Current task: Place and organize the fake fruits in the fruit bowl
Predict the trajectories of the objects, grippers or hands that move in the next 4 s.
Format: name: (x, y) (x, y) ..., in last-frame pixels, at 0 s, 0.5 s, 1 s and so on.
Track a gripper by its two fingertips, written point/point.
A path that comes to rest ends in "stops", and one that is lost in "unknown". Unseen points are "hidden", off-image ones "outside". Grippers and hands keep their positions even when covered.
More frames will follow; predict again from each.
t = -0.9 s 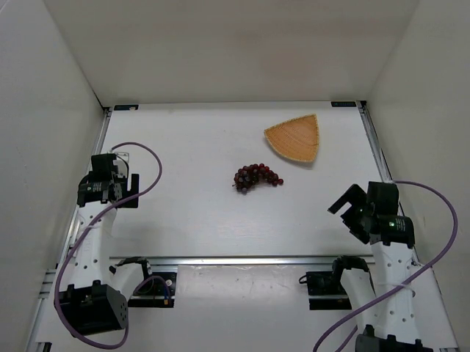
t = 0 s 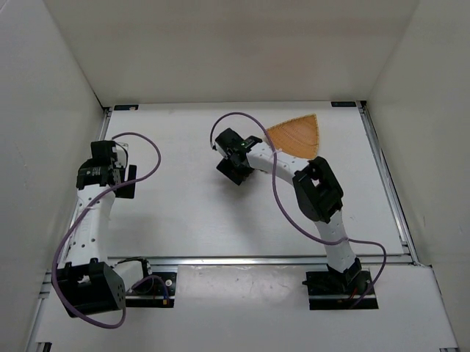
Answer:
bunch of dark red grapes: (256, 177) hidden (242, 155) (239, 138) (297, 110) (289, 133) (282, 136) stops
robot's left gripper: (96, 191)/(125, 194) (96, 190)/(125, 193) (96, 190)/(125, 193) (97, 189)/(126, 193) (97, 191)/(126, 194) (97, 191)/(126, 194) (93, 186)/(123, 189) (78, 178)/(111, 179) (80, 186)/(112, 186)
robot's right gripper: (241, 179)/(255, 161) (236, 170)/(237, 169) (232, 156)/(232, 156) (249, 124)/(249, 124) (296, 106)/(296, 106) (288, 128)/(295, 130) (330, 116)/(356, 129) (351, 182)/(373, 203) (346, 198)/(368, 220)

